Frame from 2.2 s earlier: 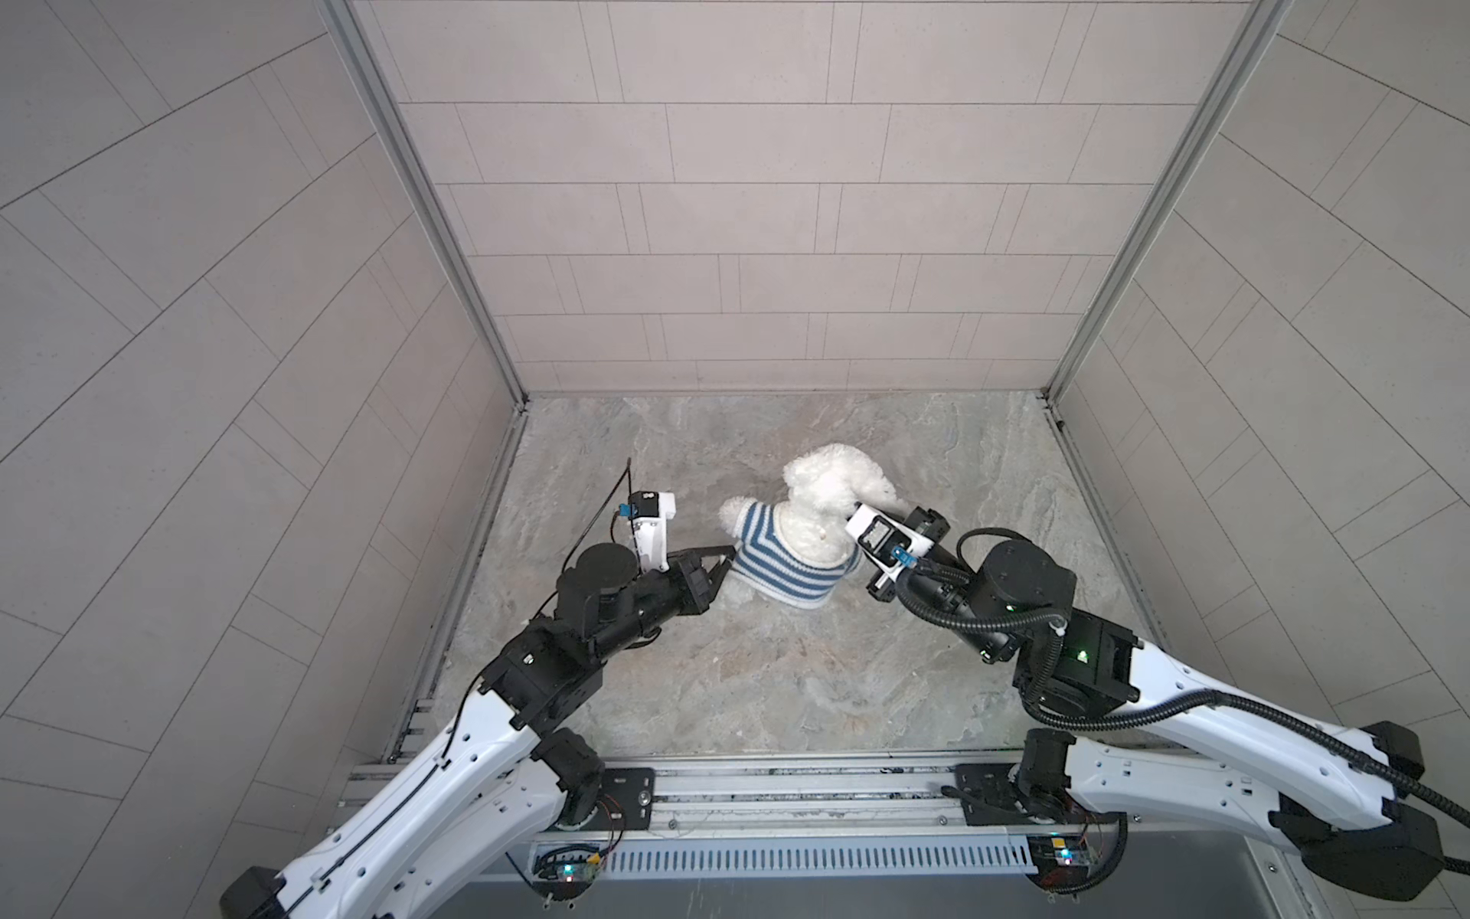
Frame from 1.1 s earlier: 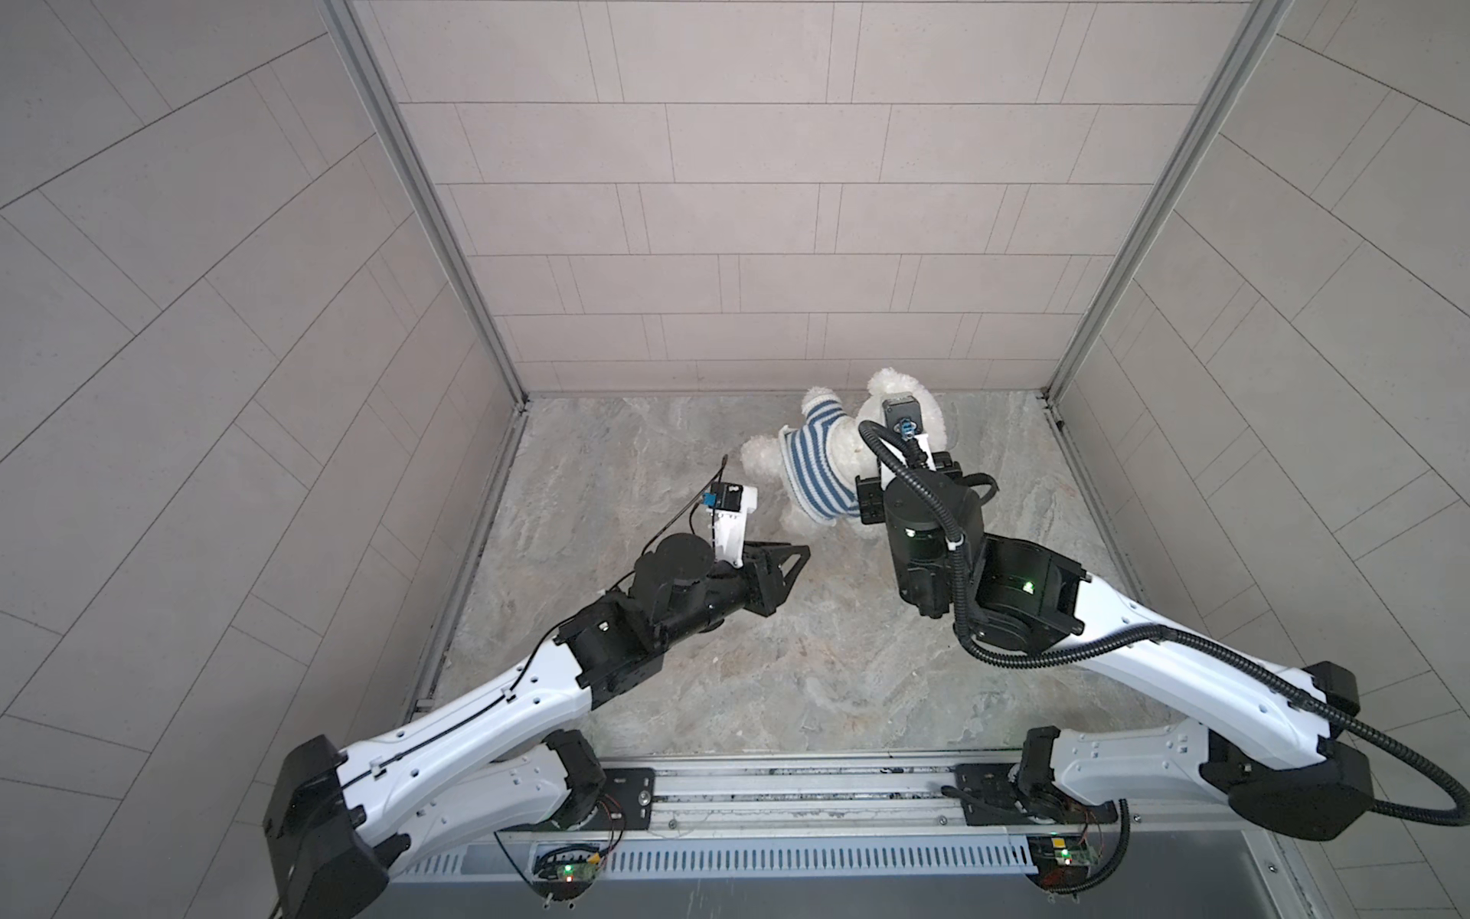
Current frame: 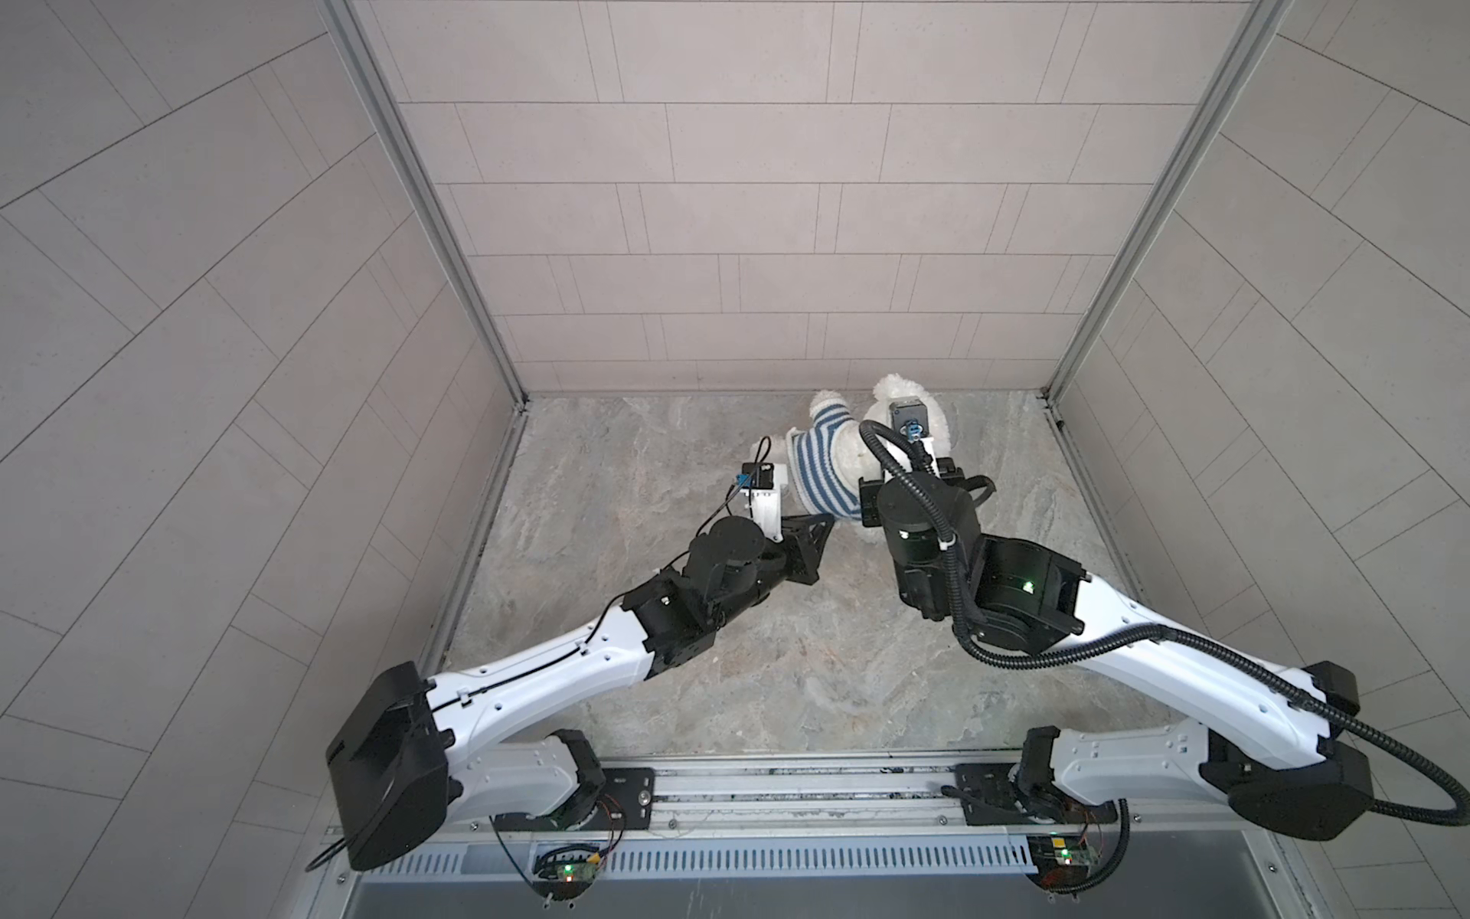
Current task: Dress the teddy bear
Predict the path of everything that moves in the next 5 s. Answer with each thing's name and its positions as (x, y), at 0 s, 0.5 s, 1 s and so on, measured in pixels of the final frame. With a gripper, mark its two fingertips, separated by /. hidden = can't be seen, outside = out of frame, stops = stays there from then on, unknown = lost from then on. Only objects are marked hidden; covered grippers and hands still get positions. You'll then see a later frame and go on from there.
white teddy bear: (855, 455) (847, 455) (838, 455) (832, 455) (824, 460) (809, 478) (795, 489) (795, 489) (799, 489) (797, 494) (805, 502)
blue and white striped sweater: (825, 469) (821, 471) (814, 469) (809, 469) (797, 480) (787, 505) (776, 515) (772, 517) (779, 515) (779, 517) (788, 528)
left gripper: (829, 515)/(834, 519) (818, 520)/(822, 525) (799, 522)/(803, 526) (786, 518)/(790, 522) (794, 526)/(801, 533) (760, 547)/(782, 556) (756, 541)/(765, 549) (746, 545)/(753, 549) (744, 542)/(749, 549) (744, 545)/(749, 551) (735, 554)/(760, 569)
right gripper: (880, 466)/(903, 459) (878, 466)/(901, 459) (877, 468)/(900, 461) (879, 471)/(902, 462) (867, 480)/(888, 467) (854, 490)/(873, 474) (840, 499)/(858, 483) (834, 503)/(852, 487) (843, 505)/(861, 489) (841, 510)/(859, 494) (862, 504)/(876, 490)

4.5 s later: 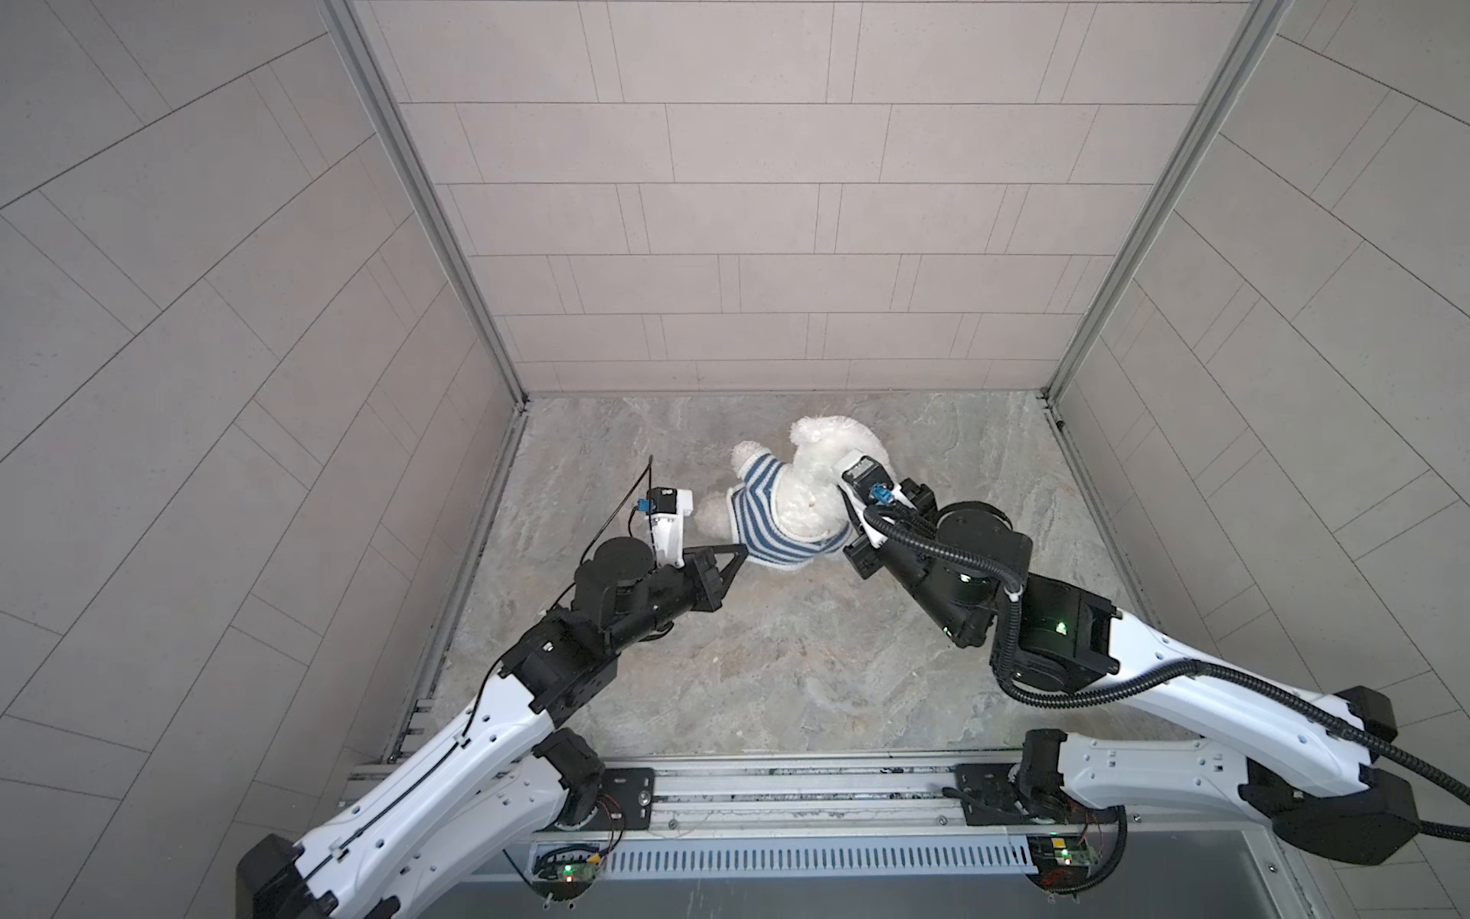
white teddy bear: (797, 494) (805, 502) (823, 514) (808, 563) (797, 583) (790, 580) (765, 571) (741, 563) (724, 558) (737, 570) (773, 592)
blue and white striped sweater: (779, 517) (788, 528) (816, 544) (809, 590) (799, 613) (795, 608) (774, 592) (752, 576) (737, 564) (745, 569) (772, 590)
left gripper: (744, 545)/(749, 551) (735, 554)/(760, 569) (727, 565)/(757, 603) (714, 549)/(749, 587) (723, 541)/(753, 566) (732, 546)/(758, 577) (728, 541)/(749, 566) (724, 537)/(740, 555) (728, 538)/(740, 553) (765, 565)/(774, 582) (812, 603)/(820, 621)
right gripper: (841, 510)/(859, 494) (862, 504)/(876, 490) (882, 492)/(896, 480) (866, 514)/(884, 495) (856, 530)/(872, 507) (853, 529)/(873, 503) (859, 533)/(882, 500) (864, 537)/(892, 498) (874, 536)/(907, 498) (906, 518)/(940, 508) (915, 524)/(943, 523)

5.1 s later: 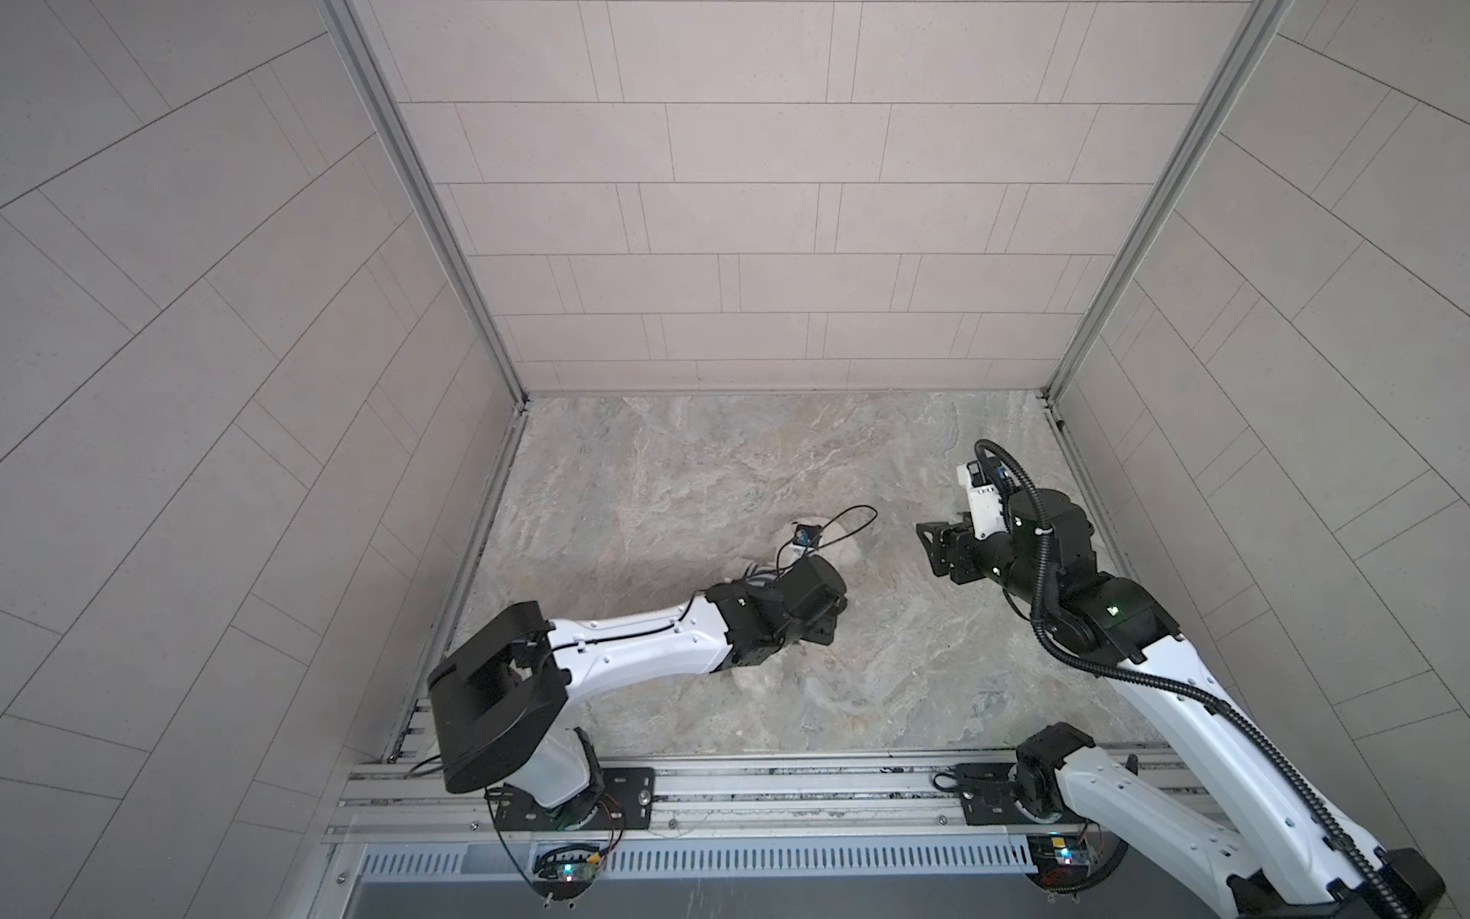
left gripper: (822, 611)/(829, 630) (790, 579)/(793, 599) (780, 598)/(782, 617) (793, 612)/(793, 628) (795, 613)/(795, 630) (779, 621)/(779, 640) (773, 611)/(772, 635) (776, 602)/(774, 627) (767, 617)/(767, 637) (763, 623)/(763, 643) (759, 628)/(759, 649)
right gripper: (916, 526)/(942, 526) (872, 571)/(897, 565) (824, 603)/(843, 590) (830, 628)/(846, 615) (835, 638)/(852, 622) (841, 638)/(855, 621) (842, 636)/(855, 620) (843, 635)/(857, 619) (843, 633)/(857, 617) (844, 626)/(858, 611) (847, 618)/(861, 603)

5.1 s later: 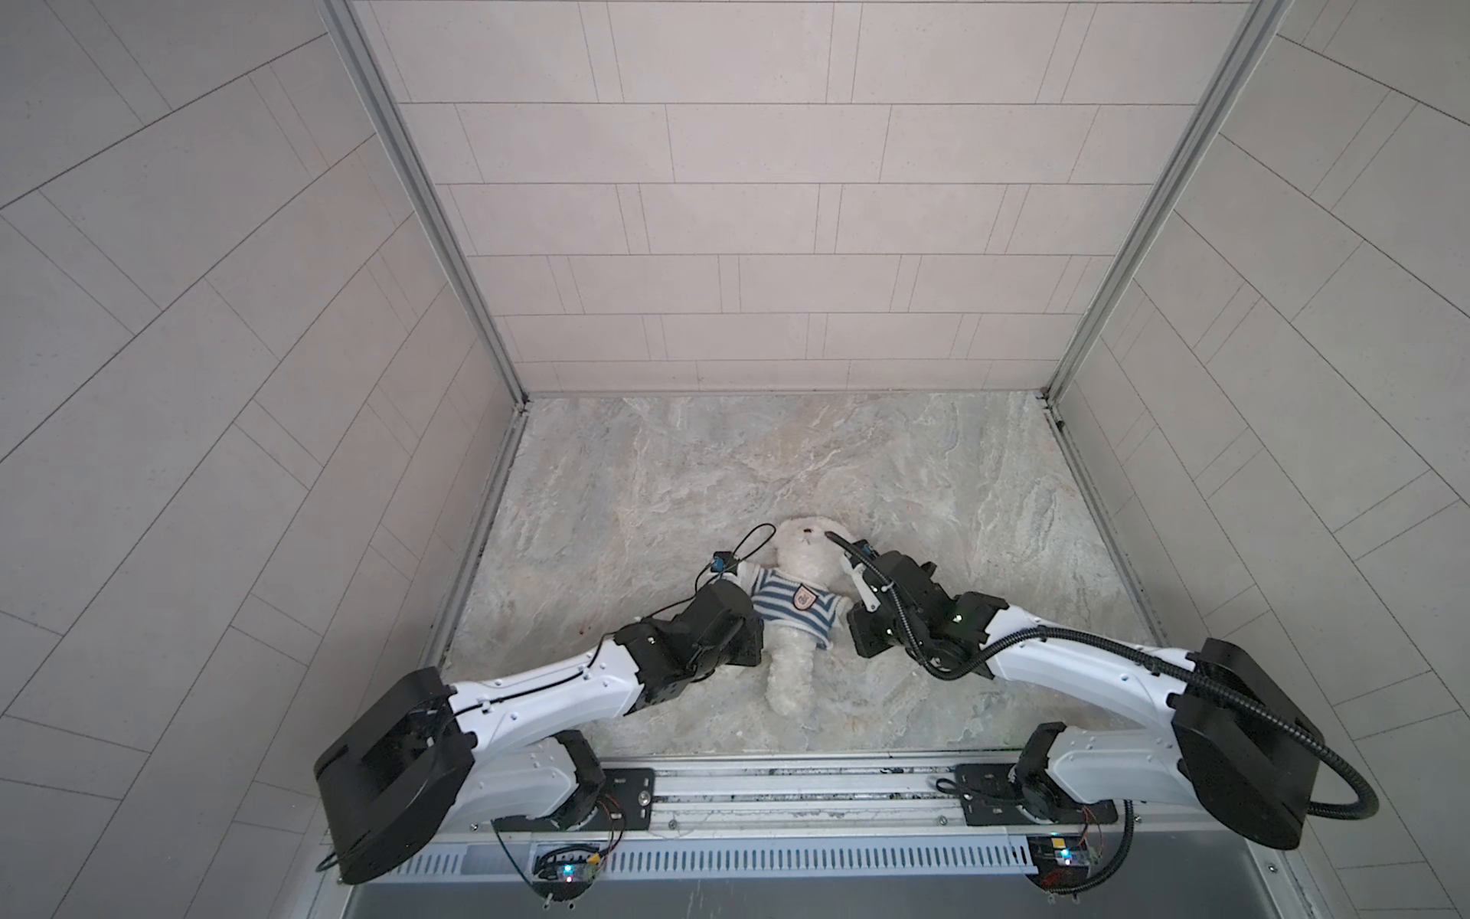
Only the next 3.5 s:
left gripper: (758, 630)/(758, 650) (719, 608)/(737, 617) (680, 587)/(716, 583) (620, 560)/(680, 548) (563, 535)/(642, 523) (561, 528)/(636, 516) (560, 521)/(633, 509) (556, 517)/(627, 503)
right gripper: (848, 616)/(861, 602) (866, 591)/(892, 581) (885, 566)/(923, 560) (923, 549)/(978, 544) (965, 535)/(1029, 534) (960, 524)/(1021, 529) (952, 523)/(1011, 528) (951, 515)/(1008, 522)

